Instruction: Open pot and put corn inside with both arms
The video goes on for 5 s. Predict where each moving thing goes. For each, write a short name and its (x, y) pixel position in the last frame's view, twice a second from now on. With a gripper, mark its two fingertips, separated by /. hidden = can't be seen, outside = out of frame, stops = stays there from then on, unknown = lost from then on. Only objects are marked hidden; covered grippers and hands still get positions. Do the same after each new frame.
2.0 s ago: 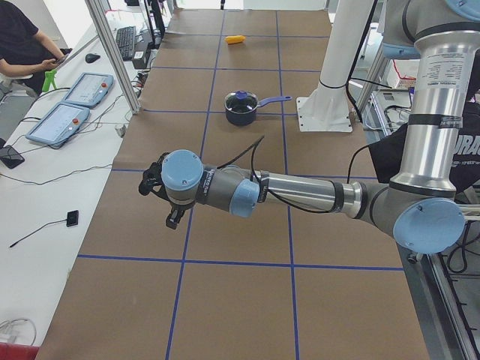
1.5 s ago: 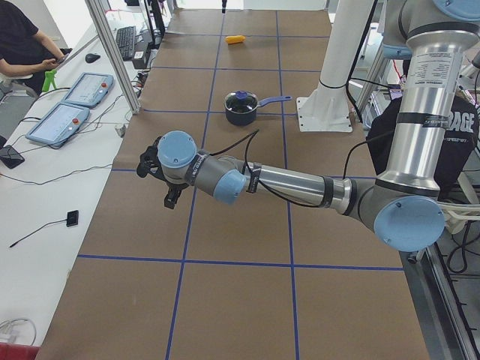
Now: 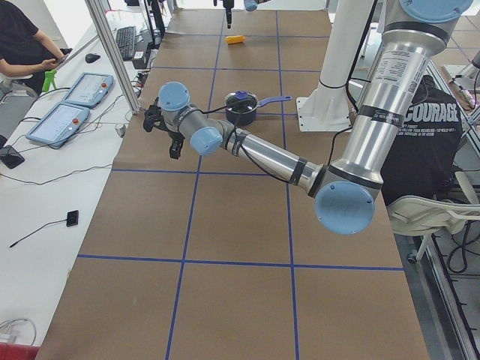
yellow corn cob: (235, 39) (235, 39) (235, 39) (235, 39) (235, 39) (235, 39) (234, 39) (229, 34) (224, 30) (219, 27) (215, 25)
robot's left gripper: (178, 155)/(185, 134) (186, 147)/(191, 127) (187, 144)/(193, 124) (187, 144)/(193, 124) (188, 144)/(193, 124) (188, 145)/(194, 125) (188, 145)/(194, 125) (188, 140)/(194, 121) (197, 122)/(200, 104) (223, 105)/(224, 88) (244, 95)/(244, 79)
robot's right gripper: (230, 30)/(229, 23) (233, 33)/(232, 27) (235, 37)/(233, 31) (236, 41)/(233, 35) (235, 42)/(232, 36) (234, 43)/(232, 38) (233, 42)/(232, 39) (231, 42)/(230, 39) (223, 35)/(222, 32) (216, 31)/(216, 28) (213, 30)/(212, 26)

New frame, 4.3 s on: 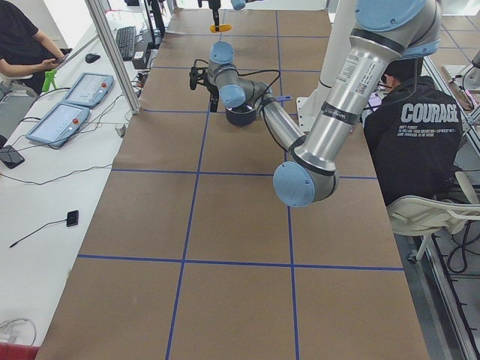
robot's left gripper: (212, 111)/(214, 93) (238, 98)/(238, 82) (246, 92)/(246, 77) (243, 95)/(242, 81) (239, 98)/(240, 85) (236, 102)/(238, 89) (236, 102)/(238, 90) (237, 103)/(238, 91) stops

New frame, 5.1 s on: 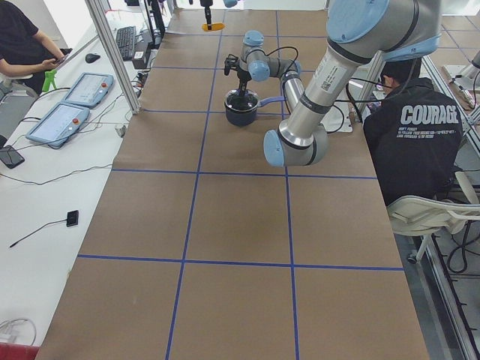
glass lid with blue knob: (242, 99) (238, 111) (233, 122) (228, 138) (222, 164) (219, 180) (221, 185) (223, 190) (225, 194) (224, 200) (222, 202)
yellow corn cob: (213, 27) (213, 35) (212, 42) (215, 52) (223, 68) (231, 81) (238, 90) (245, 100) (240, 111) stops
robot's left gripper: (240, 100)/(241, 91) (239, 98)/(241, 90) (232, 114)/(236, 106) (223, 139)/(228, 129) (214, 167)/(219, 156) (218, 183)/(224, 172) (220, 187)/(225, 175) (220, 190)/(226, 178) (222, 194)/(227, 182) (220, 200)/(226, 188) (218, 203)/(224, 192)
robot's right gripper: (210, 30)/(210, 28) (207, 32)/(207, 29) (206, 41)/(207, 38) (209, 55)/(211, 52) (216, 71)/(218, 68) (227, 87)/(229, 84) (236, 99)/(238, 94) (239, 104)/(241, 99) (233, 102)/(236, 92) (221, 89)/(225, 81) (215, 83)/(220, 75)

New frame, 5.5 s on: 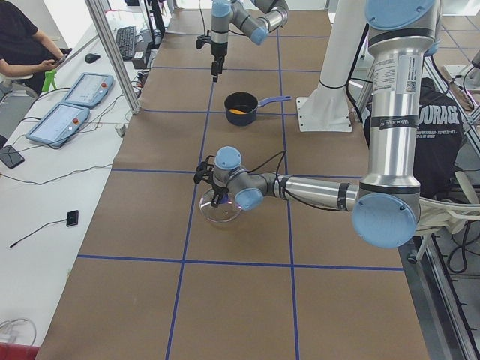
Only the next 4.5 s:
robot's left gripper: (216, 205)/(221, 193) (215, 205)/(220, 194) (215, 205)/(221, 193) (214, 207)/(221, 192) (214, 200)/(222, 182) (204, 197)/(214, 177) (193, 211)/(206, 190) (187, 222)/(202, 200) (186, 225)/(201, 202) (184, 224)/(198, 202)
robot's right gripper: (215, 82)/(219, 75) (215, 82)/(219, 75) (215, 82)/(219, 74) (213, 81)/(217, 73) (207, 70)/(211, 63) (202, 41)/(203, 35) (208, 21)/(208, 15) (217, 7)/(217, 1) (223, 4)/outside (225, 4)/outside

